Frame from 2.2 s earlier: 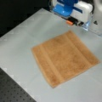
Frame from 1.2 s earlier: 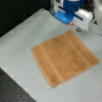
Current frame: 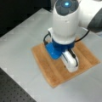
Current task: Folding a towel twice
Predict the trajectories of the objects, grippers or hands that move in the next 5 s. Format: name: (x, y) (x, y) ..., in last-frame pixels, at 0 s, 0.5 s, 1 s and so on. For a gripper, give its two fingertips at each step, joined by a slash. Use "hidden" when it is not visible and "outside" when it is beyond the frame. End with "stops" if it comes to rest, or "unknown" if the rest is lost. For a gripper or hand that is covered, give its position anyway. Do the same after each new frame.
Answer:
gripper: (58, 54)/(66, 67) (56, 60)/(62, 74) (55, 65)/(60, 79) (50, 72)/(54, 87) (50, 77)/(51, 92) (52, 78)/(52, 93) (52, 77)/(52, 92) (53, 77)/(54, 91) (54, 77)/(55, 91) (52, 77)/(54, 91) (52, 81)/(53, 91)

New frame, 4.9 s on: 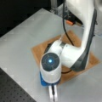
tan towel: (64, 58) (64, 58) (64, 58) (64, 57) (65, 56) (66, 56) (67, 55) (68, 54) (70, 54) (71, 53) (73, 53)
gripper: (52, 80)/(53, 91) (52, 86)/(53, 87) (51, 84)/(51, 85) (50, 79)/(50, 80) (51, 78)/(51, 79) (55, 73)/(55, 74) (63, 64)/(63, 64) (68, 62)/(68, 62) (78, 58)/(78, 59) (82, 54)/(82, 54) (87, 53)/(87, 53)

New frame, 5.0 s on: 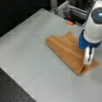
tan towel: (73, 53) (75, 53) (76, 55) stops
gripper: (87, 53)/(87, 53) (94, 58)/(94, 58) (95, 64)/(95, 65) (93, 67)/(93, 67) (96, 62)/(93, 71) (99, 56)/(96, 68) (93, 56)/(91, 68) (77, 61)/(80, 74) (71, 74)/(74, 89) (74, 74)/(77, 89) (75, 70)/(78, 85)

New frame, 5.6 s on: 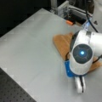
tan towel: (76, 55) (76, 55) (76, 55) (76, 55) (76, 55) (76, 55) (76, 55) (75, 51) (73, 48) (72, 45) (70, 42)
gripper: (76, 69)/(79, 83) (77, 69)/(79, 83) (79, 69)/(81, 82) (80, 68)/(82, 82) (80, 70)/(81, 79) (79, 73)/(79, 75) (80, 71)/(80, 73) (82, 59)/(83, 61) (76, 51)/(77, 52) (66, 43)/(67, 44) (60, 39)/(61, 39)

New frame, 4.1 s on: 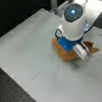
tan towel: (73, 47) (71, 44) (69, 41) (68, 42) (67, 42) (67, 43) (68, 43) stops
gripper: (74, 49)/(75, 50) (65, 41)/(65, 42) (60, 39)/(60, 39) (57, 39)/(58, 39) (56, 41)/(57, 41) (54, 41)/(58, 43) (52, 39)/(59, 45) (52, 35)/(59, 42) (53, 31)/(61, 37) (59, 32)/(67, 39) (64, 38)/(74, 45)

